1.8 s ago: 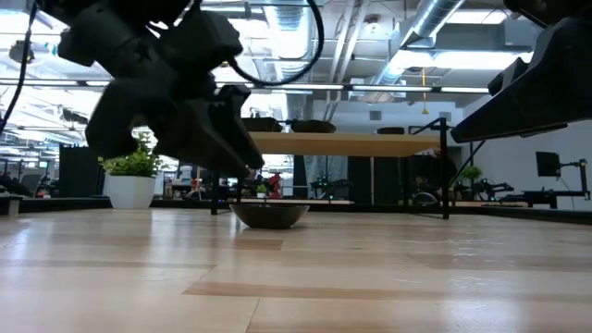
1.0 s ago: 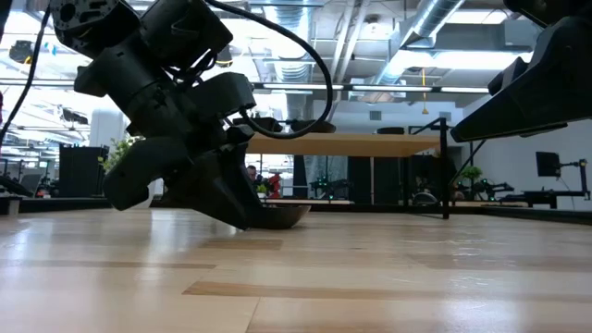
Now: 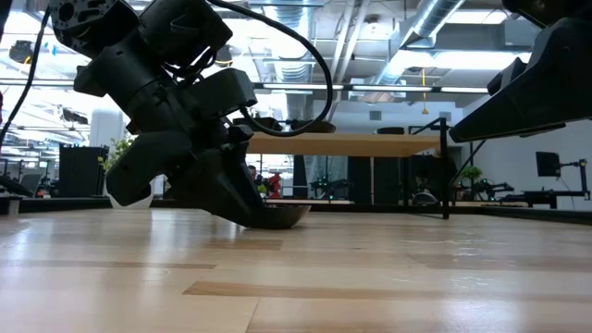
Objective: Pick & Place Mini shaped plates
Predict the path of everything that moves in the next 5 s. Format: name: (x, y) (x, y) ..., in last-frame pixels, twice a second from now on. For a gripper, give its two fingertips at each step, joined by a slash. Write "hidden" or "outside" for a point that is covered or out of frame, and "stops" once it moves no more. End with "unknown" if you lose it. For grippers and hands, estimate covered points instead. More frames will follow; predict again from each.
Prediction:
small dark plate: (271, 216) (271, 216) (270, 215) (271, 188) (277, 92) (279, 70) (280, 71) (305, 45) (307, 58) (307, 53) (312, 68)
robot's left gripper: (260, 276)/(250, 294) (261, 273)/(252, 291) (257, 279)/(253, 287) (255, 272)/(255, 272) (266, 152)/(265, 152) (265, 125)/(265, 126) (265, 135)/(265, 135) (294, 103)/(294, 103) (298, 104)/(298, 104) (298, 95)/(298, 95) (308, 128)/(308, 128)

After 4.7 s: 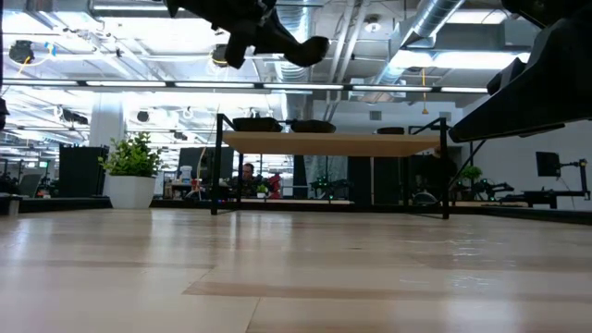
small dark plate: (307, 52) (314, 76) (317, 89) (315, 91) (315, 91) (312, 100) (309, 105) (309, 107) (311, 114) (312, 121) (313, 125)
robot's left gripper: (298, 95)/(298, 96) (309, 138)/(309, 139) (308, 131)/(308, 132) (307, 132)/(307, 132) (307, 132)/(307, 133) (306, 135)/(306, 136) (301, 145)/(301, 146) (301, 144)/(301, 145) (300, 140)/(300, 143) (303, 129)/(301, 135) (306, 125)/(306, 130)
robot's right gripper: (459, 130)/(454, 134) (459, 133)/(455, 136) (460, 133)/(455, 136) (428, 139)/(426, 141) (428, 140)/(426, 141) (426, 140)/(424, 142) (422, 142)/(421, 143) stops

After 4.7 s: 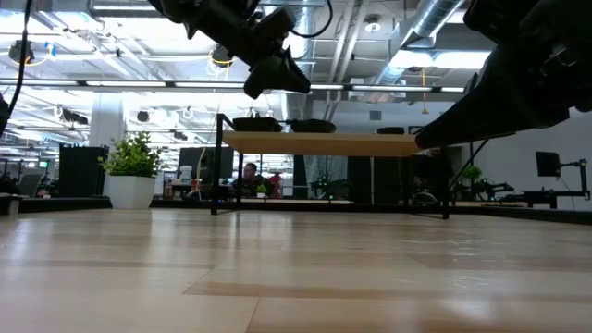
robot's left gripper: (305, 128)/(304, 133) (293, 126)/(292, 129) (194, 93)/(187, 88) (168, 102)/(162, 97) stops
robot's right gripper: (419, 142)/(418, 143) (419, 141)/(419, 143) (416, 141)/(416, 143) (414, 140)/(413, 142) (414, 140)/(413, 142) (414, 140)/(413, 142) (414, 140)/(413, 142) (414, 140)/(413, 142) (414, 140)/(413, 142) (414, 140)/(413, 142) (395, 141)/(397, 143)

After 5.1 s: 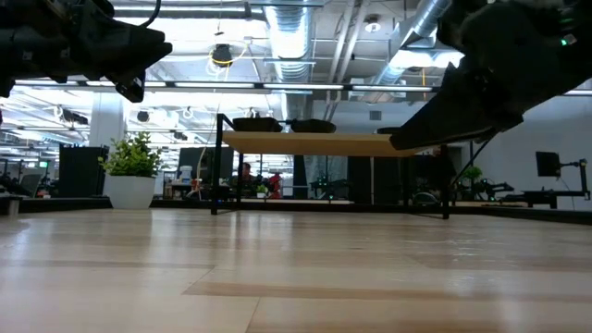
robot's left gripper: (168, 100)/(162, 94) (166, 91)/(159, 85) (134, 26)/(126, 17) (122, 12)/(114, 3) outside outside (114, 14)/(106, 5) (115, 15)/(107, 6) (123, 22)/(115, 14) (134, 36)/(127, 28) (135, 36)/(128, 28)
robot's right gripper: (394, 143)/(395, 145) (422, 39)/(418, 46) (548, 13)/(534, 23) outside/(533, 5) (522, 33)/(512, 40) (522, 50)/(512, 56) (521, 66)/(511, 71) stops

